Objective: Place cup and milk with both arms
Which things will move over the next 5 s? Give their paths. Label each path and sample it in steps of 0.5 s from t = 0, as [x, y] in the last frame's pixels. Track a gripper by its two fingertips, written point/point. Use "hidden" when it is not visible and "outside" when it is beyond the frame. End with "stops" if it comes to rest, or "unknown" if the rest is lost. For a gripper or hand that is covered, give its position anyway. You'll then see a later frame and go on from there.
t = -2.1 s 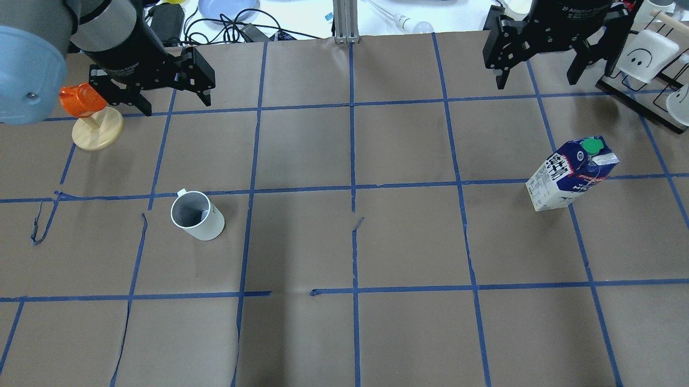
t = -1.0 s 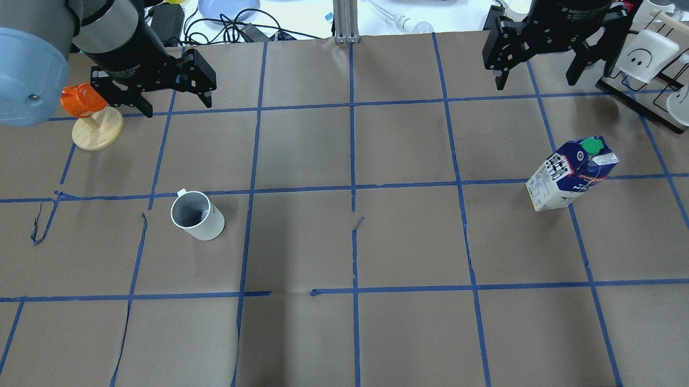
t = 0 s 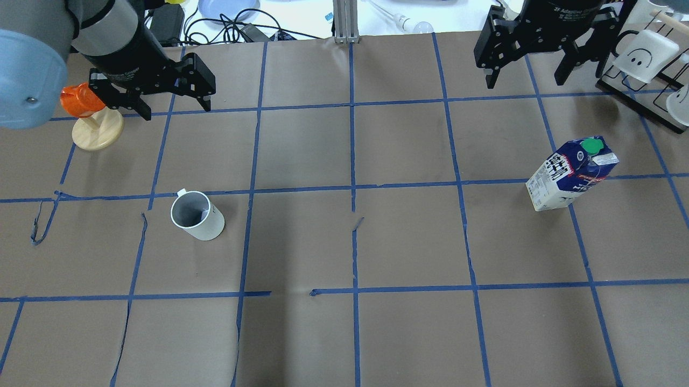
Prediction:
white mug: [198, 215] [198, 215] [198, 215] [198, 215] [198, 215] [198, 215] [199, 215] [215, 190] [294, 175] [332, 179] [358, 183]
robot's left gripper: [152, 115]/[206, 106] [154, 118]/[208, 109] [140, 128]/[194, 123] [122, 168]/[169, 163] [144, 208]/[186, 203] [154, 212]/[189, 209] [173, 212]/[182, 211] [190, 188]/[191, 188] [270, 174]/[271, 173] [325, 173]/[327, 173] [336, 177]/[340, 177]

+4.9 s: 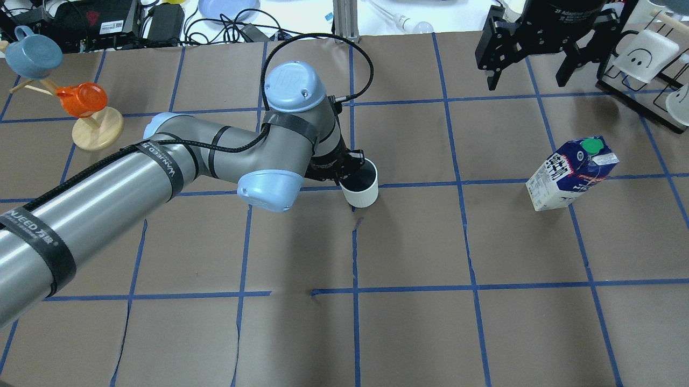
robot's left gripper: [337, 178]/[339, 178] [309, 158]/[337, 153] [221, 119]/[261, 117] [145, 113]/[196, 109] [167, 118]/[220, 113] stops
robot's right gripper: [488, 82]/[550, 79] [493, 83]/[553, 77] [544, 99]/[596, 94] [557, 134]/[600, 127] [560, 153]/[602, 146] [568, 159]/[594, 155] [572, 149]/[597, 144] [548, 136]/[571, 132] [555, 139]/[568, 136] [560, 139]/[566, 138] [564, 139]/[565, 139]

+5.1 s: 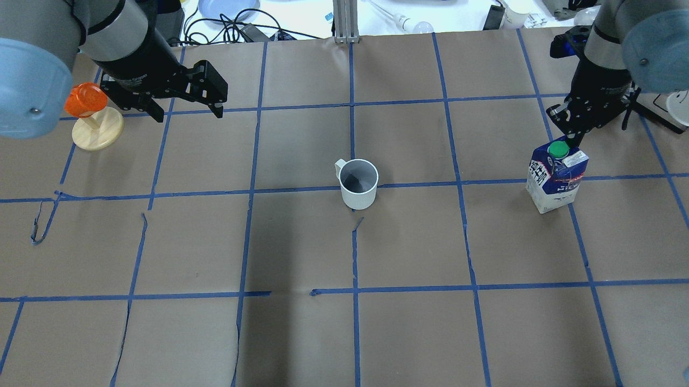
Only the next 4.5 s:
blue and white milk carton: [557, 175] [553, 167] [519, 160] [455, 158] [416, 162] [405, 167] [401, 170] [406, 171] [415, 173] [418, 174]
robot's right gripper: [565, 139]/[566, 138] [565, 129]/[566, 129] [525, 124]/[526, 124] [461, 121]/[462, 121] [423, 127]/[424, 127] [410, 134]/[411, 134] [404, 136]/[404, 136] [401, 136]/[406, 137] [393, 130]/[424, 133] [434, 102]/[475, 98]

